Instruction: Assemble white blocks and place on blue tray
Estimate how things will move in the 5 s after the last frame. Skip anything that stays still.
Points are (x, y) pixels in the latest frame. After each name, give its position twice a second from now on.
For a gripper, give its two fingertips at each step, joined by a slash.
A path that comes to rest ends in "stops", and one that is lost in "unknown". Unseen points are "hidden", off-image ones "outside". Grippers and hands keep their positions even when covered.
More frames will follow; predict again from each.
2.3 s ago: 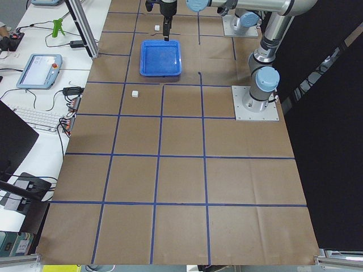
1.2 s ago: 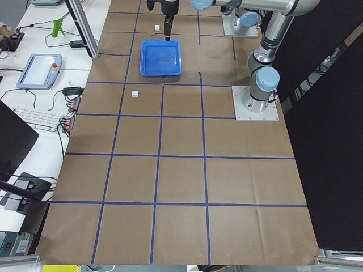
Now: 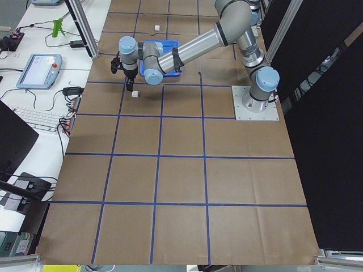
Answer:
white block: (135, 94) (135, 94) (135, 94) (137, 71) (147, 63) (158, 57) (160, 58) stops
robot's left gripper: (131, 92)/(134, 80) (134, 98)/(137, 87) (135, 96)/(136, 91) (135, 75)/(137, 71) (149, 57)/(154, 56) (158, 58)/(163, 57) (159, 62)/(164, 61) (158, 62)/(164, 62) (156, 54)/(169, 53) (163, 44)/(177, 41) (168, 41)/(183, 36)
robot's right gripper: outside outside outside outside outside outside (165, 4)/(153, 5) (163, 14)/(151, 14) (163, 22)/(151, 23) (165, 27)/(154, 27) (164, 28)/(154, 28)

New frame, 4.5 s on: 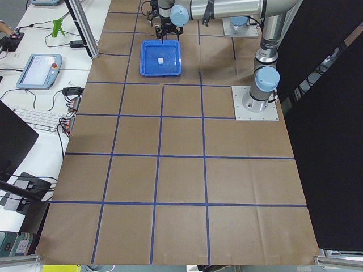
white block: (157, 28) (157, 28) (157, 28) (155, 24) (154, 26) (155, 35) (157, 47) (159, 53) (160, 55) stops
robot's left gripper: (164, 44)/(178, 41) (168, 41)/(183, 36) (168, 44)/(180, 36) (172, 42)/(178, 32) (174, 41)/(178, 30) (175, 40)/(177, 29) stops
robot's right gripper: (165, 27)/(154, 27) (164, 28)/(154, 28) (160, 28)/(156, 28) (158, 24)/(153, 24) (157, 25)/(152, 25) (158, 36)/(153, 35) (160, 48)/(155, 47) (162, 54)/(157, 54) stops

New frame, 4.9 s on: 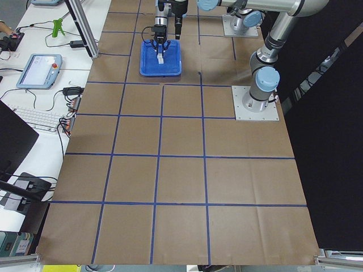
robot's right gripper: (163, 57)/(158, 56) (163, 58)/(159, 57) (163, 58)/(159, 58) (164, 59)/(159, 58) (163, 59)/(159, 58) (164, 59)/(158, 58) (165, 58)/(157, 58) (165, 51)/(154, 49) (165, 38)/(156, 34) (168, 20)/(164, 14) outside

